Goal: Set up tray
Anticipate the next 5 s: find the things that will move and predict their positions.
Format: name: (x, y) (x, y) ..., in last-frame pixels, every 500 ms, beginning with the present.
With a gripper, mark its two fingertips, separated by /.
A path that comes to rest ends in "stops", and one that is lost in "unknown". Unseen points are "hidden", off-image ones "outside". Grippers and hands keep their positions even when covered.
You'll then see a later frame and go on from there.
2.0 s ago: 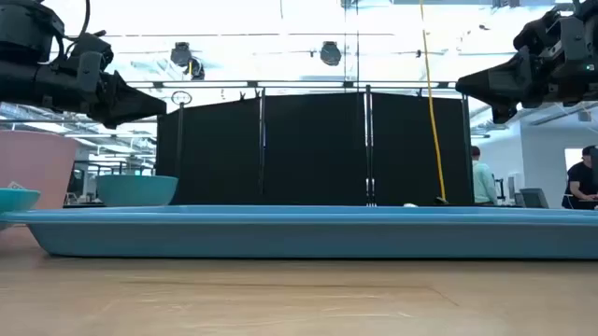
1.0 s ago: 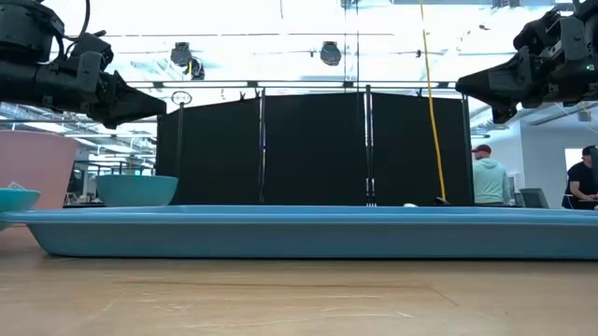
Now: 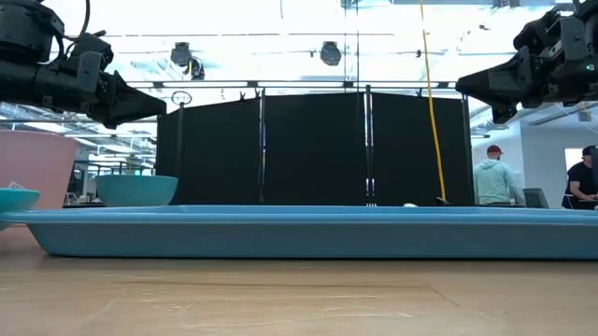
pink cup: (32, 179) (32, 179) (32, 179) (32, 179) (32, 179) (32, 179) (32, 179) (32, 179) (36, 179) (40, 179) (54, 177)
robot's left gripper: (168, 109)/(167, 106) (168, 109)/(167, 106) (168, 109)/(167, 106) (168, 109)/(167, 106) (169, 93)/(168, 88) (168, 84)/(167, 77) (112, 99)/(120, 95) (59, 119)/(66, 119) (37, 132)/(41, 133) (28, 150)/(32, 152) (41, 151)/(41, 152)

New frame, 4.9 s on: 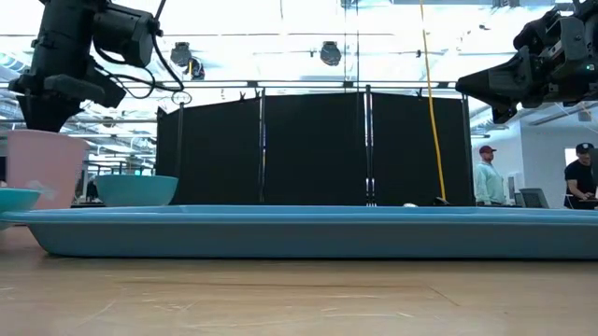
pink cup: (44, 178) (93, 171) (181, 106) (206, 139) (208, 152) (210, 167) (212, 176) (215, 178) stops
robot's left gripper: (36, 151)/(37, 151) (83, 133)/(83, 133) (165, 86)/(165, 86) (190, 116)/(190, 116) (203, 125)/(203, 125) (196, 146)/(196, 146) (198, 155)/(201, 153) (198, 155)/(201, 153) (204, 129)/(207, 126) (93, 63)/(90, 54) (35, 132)/(23, 129)

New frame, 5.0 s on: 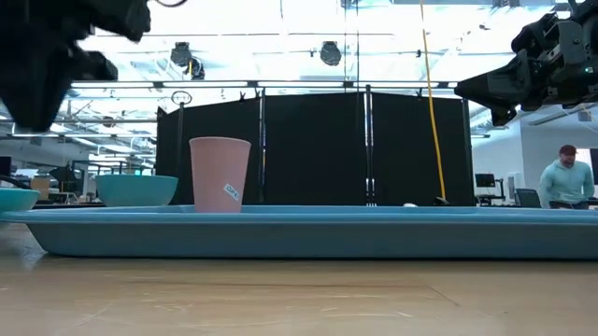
teal plate: (7, 206) (7, 206) (7, 206) (7, 206) (4, 194) (87, 137) (183, 142) (237, 157) (238, 185) (237, 203) (237, 203)
robot's left gripper: (35, 132)/(23, 129) (23, 184)/(8, 187) (53, 181)/(11, 190) (16, 217)/outside outside (94, 118)/(94, 118) (190, 114)/(190, 114) (206, 140)/(206, 140) (217, 140)/(216, 138) (223, 135)/(223, 134) (171, 106)/(174, 107)

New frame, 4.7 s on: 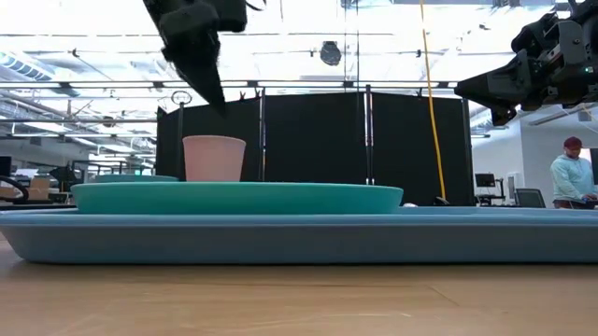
turquoise bowl: (136, 193) (136, 193) (136, 193) (140, 192) (156, 185) (216, 114) (245, 35) (215, 40) (197, 97) (206, 135) (224, 150)
robot's left gripper: (223, 109)/(223, 108) (153, 126)/(157, 126) (144, 162)/(149, 162) (137, 184)/(147, 185) (152, 181)/(153, 181) (218, 104)/(218, 104) (228, 11)/(228, 10) outside (168, 34)/(167, 33) (171, 115)/(170, 115) (200, 111)/(195, 105)

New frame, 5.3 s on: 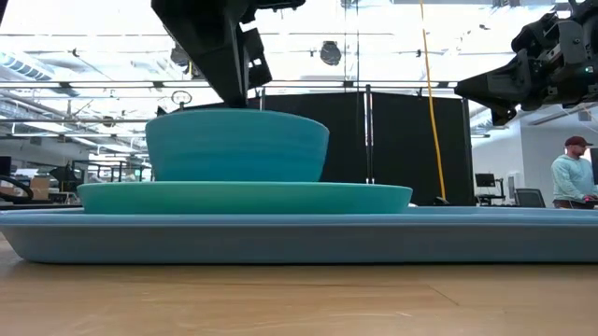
yellow utensil: hidden hidden hidden hidden hidden hidden hidden hidden hidden (555, 209) (541, 209)
robot's left gripper: (232, 101)/(227, 94) (219, 9)/(219, 9) (166, 38)/(166, 38) (154, 71)/(154, 71) (156, 94)/(155, 93) (158, 106)/(157, 105) stops
robot's right gripper: (459, 87)/(457, 90) (459, 87)/(457, 90) (458, 88)/(456, 91) (458, 88)/(456, 91) (458, 88)/(456, 91) (461, 50)/(458, 55) (458, 67)/(456, 72) (506, 160)/(507, 162) outside outside outside

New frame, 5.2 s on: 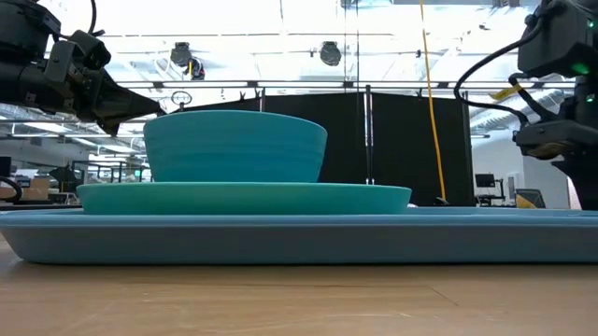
yellow utensil: (534, 209) (526, 209) (519, 210) stops
robot's right gripper: outside (558, 222)/(560, 223) (494, 157)/(495, 158) (466, 168)/(472, 174) (418, 80)/(426, 105) (475, 154)/(493, 162) (530, 180)/(552, 182) (545, 196)/(575, 196) (557, 203)/(588, 201) (587, 203)/(588, 203) (567, 215)/(570, 215)

